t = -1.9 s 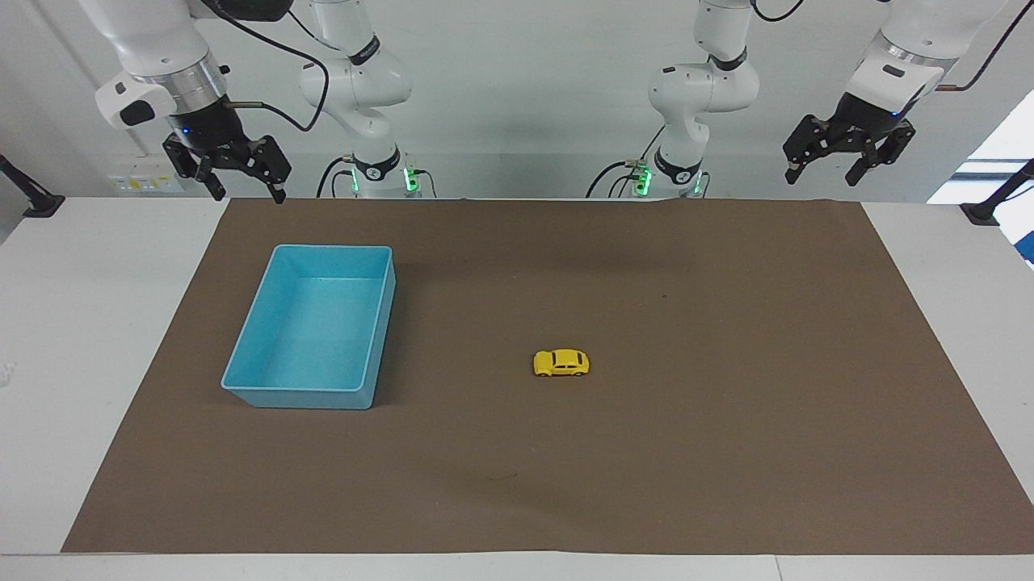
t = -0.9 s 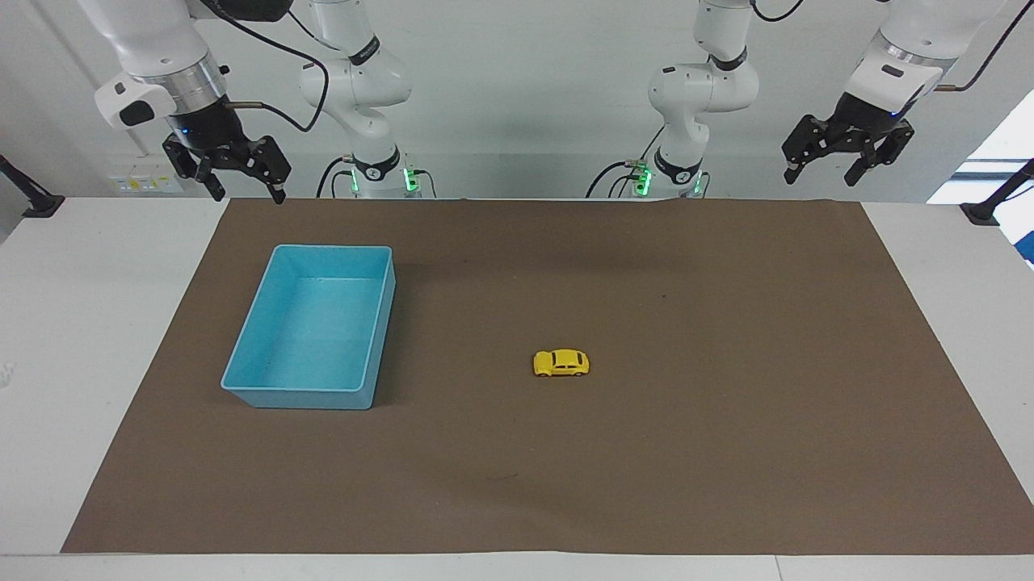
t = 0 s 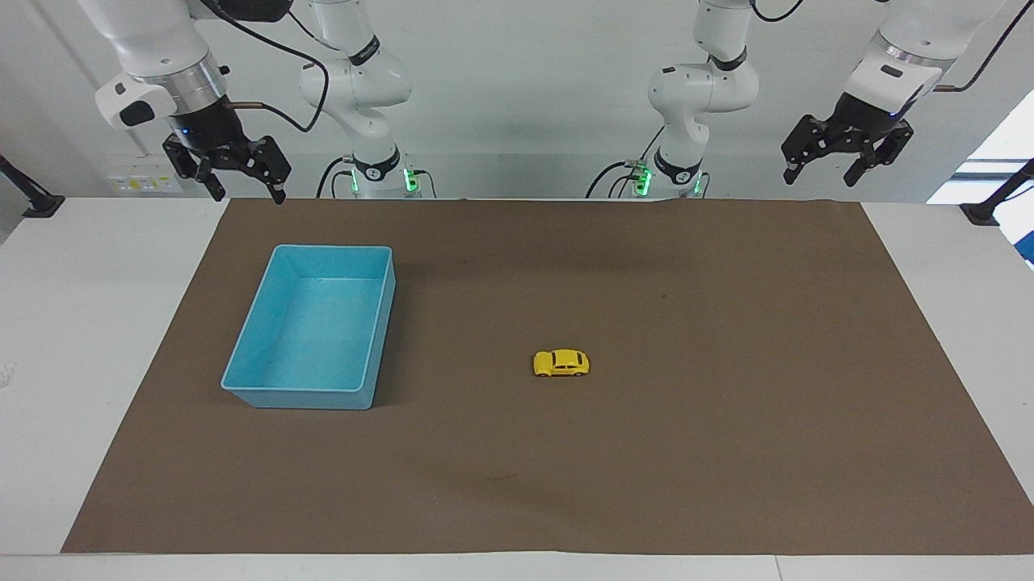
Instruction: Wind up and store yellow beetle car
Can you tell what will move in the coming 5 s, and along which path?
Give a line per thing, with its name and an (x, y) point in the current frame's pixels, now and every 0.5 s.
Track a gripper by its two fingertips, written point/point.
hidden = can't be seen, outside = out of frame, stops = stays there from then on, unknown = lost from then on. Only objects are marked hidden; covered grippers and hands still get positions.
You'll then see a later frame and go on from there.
right gripper: (790, 182)/(850, 186) (790, 182)/(850, 186) (790, 182)/(850, 186) (789, 182)/(850, 186) (788, 187)/(849, 189) (787, 202)/(847, 203) (769, 227)/(827, 227) (747, 255)/(804, 251) (724, 283)/(771, 268) (700, 318)/(718, 300) (677, 346)/(693, 327)

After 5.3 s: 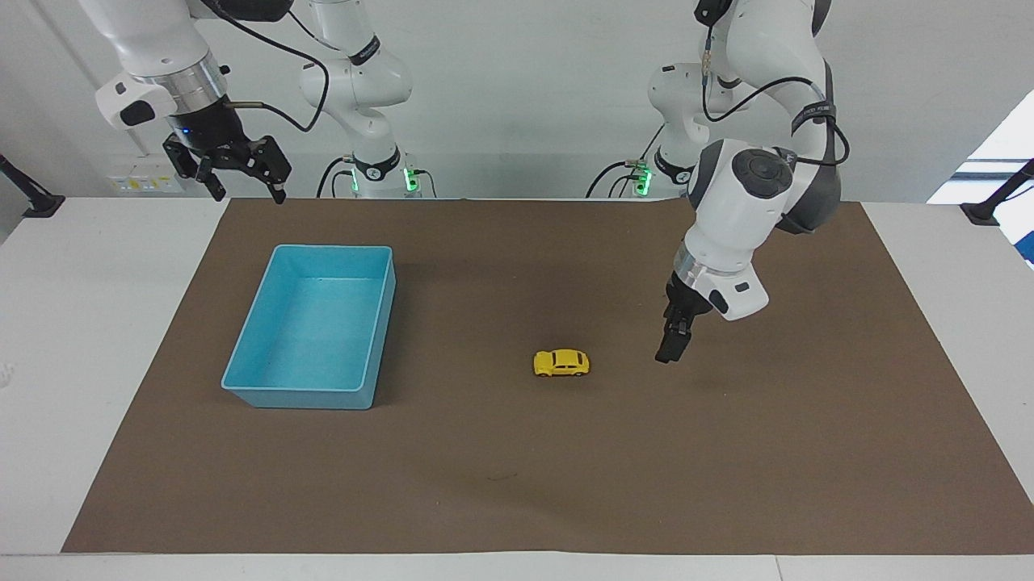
yellow beetle toy car: (561, 363) (561, 363) (561, 363) (561, 363) (561, 363) (561, 363) (562, 363) (563, 364) (569, 367) (584, 369) (599, 372)
right gripper: (664, 361)/(679, 342) (643, 374)/(654, 350) (615, 374)/(623, 350) (588, 374)/(591, 351) (572, 376)/(572, 353) (569, 376)/(569, 353) (568, 373)/(568, 356) (568, 371)/(568, 358) (575, 373)/(574, 360) (592, 377)/(589, 364) (609, 380)/(605, 366)

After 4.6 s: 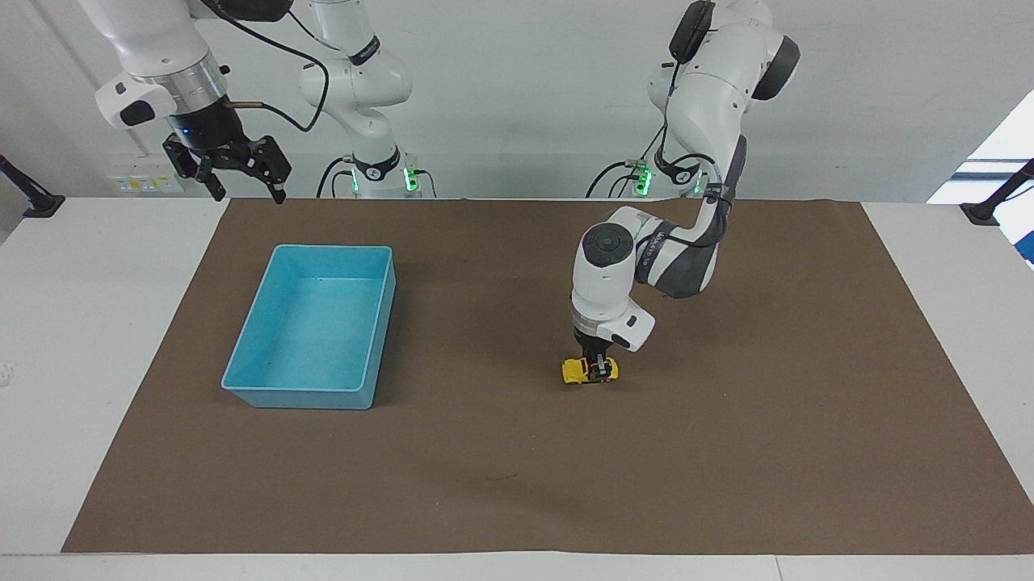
yellow beetle toy car: (590, 370) (603, 373) (617, 373) (623, 373) (599, 375) (490, 386) (410, 396) stops
right gripper: (598, 378)/(595, 365) (614, 381)/(609, 366) (628, 382)/(622, 368) (635, 382)/(629, 368) (644, 395)/(635, 369) (646, 399)/(637, 370) (646, 399)/(637, 370) (650, 396)/(641, 367) (657, 392)/(650, 364) (672, 384)/(670, 357) (683, 373)/(685, 349)

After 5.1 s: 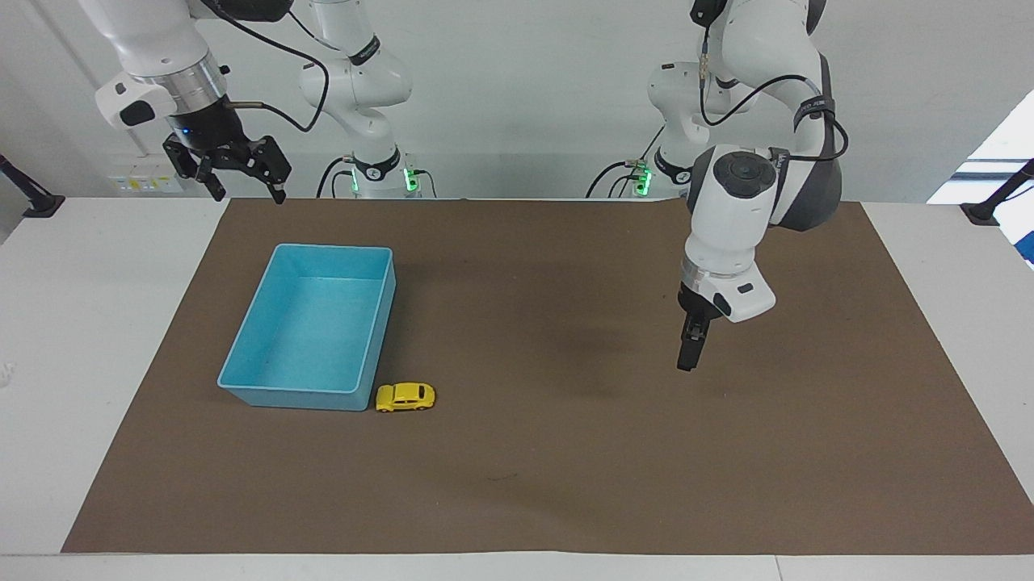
left gripper: (218, 200)/(279, 203) (218, 200)/(279, 203) (218, 200)/(279, 203) (218, 200)/(279, 203) (218, 200)/(279, 203) (218, 200)/(279, 203) (218, 200)/(279, 203) (218, 201)/(280, 203) (220, 207)/(285, 203) (222, 237)/(287, 213) (242, 280)/(296, 244)
right gripper: (685, 370)/(688, 347) (723, 337)/(730, 319) (760, 304)/(773, 288) (794, 271)/(817, 251) (809, 233)/(851, 217) (807, 193)/(863, 186) (800, 165)/(860, 164) (798, 170)/(859, 170) (798, 172)/(858, 172) (795, 180)/(855, 180) (794, 182)/(853, 182)

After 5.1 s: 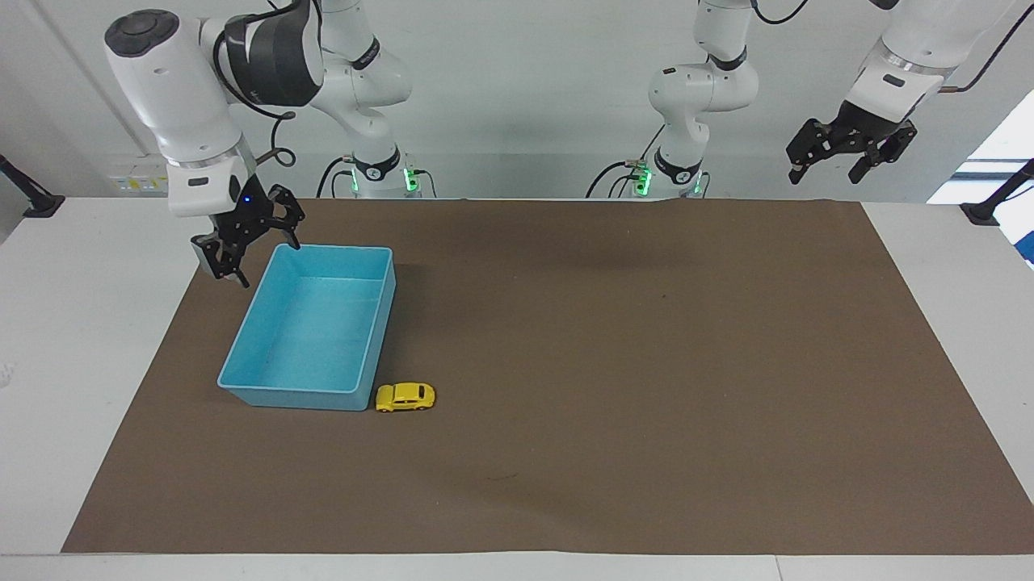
left gripper: (246, 286)/(297, 249) (284, 325)/(328, 283) (312, 363)/(349, 316) (341, 397)/(372, 346) (365, 421)/(392, 369) (386, 427)/(406, 379) (394, 426)/(412, 382) (398, 418)/(410, 390) (401, 410)/(408, 392) stops
right gripper: (793, 182)/(853, 182) (798, 182)/(857, 181) (800, 182)/(858, 181) (800, 182)/(858, 181) (800, 182)/(858, 181) (800, 182)/(858, 181) (800, 182)/(858, 181) (803, 182)/(862, 181) (811, 185)/(869, 181) stops

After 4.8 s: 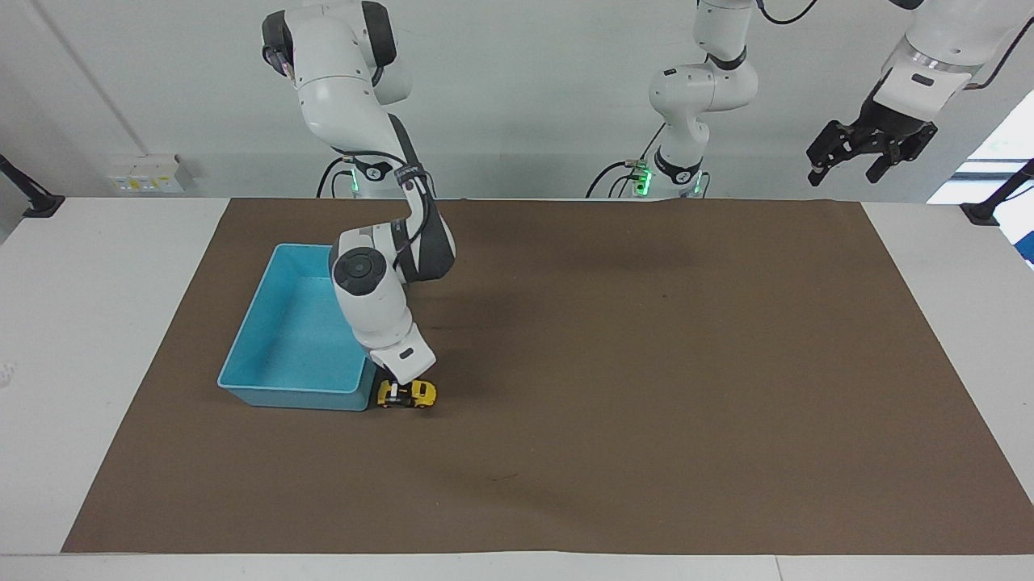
yellow beetle toy car: (407, 394) (406, 390) (405, 384) (397, 363) (379, 350) (355, 337) (328, 319) (315, 308) (310, 310) (310, 313) (313, 321)
left gripper: (402, 403)/(407, 391) (401, 402)/(406, 389) (402, 393)/(409, 380) (392, 374)/(400, 358) (374, 362)/(384, 345) (350, 350)/(362, 332) (320, 331)/(337, 314) (304, 318)/(326, 302) (299, 313)/(325, 305) (299, 311)/(325, 310) (301, 317)/(327, 317)

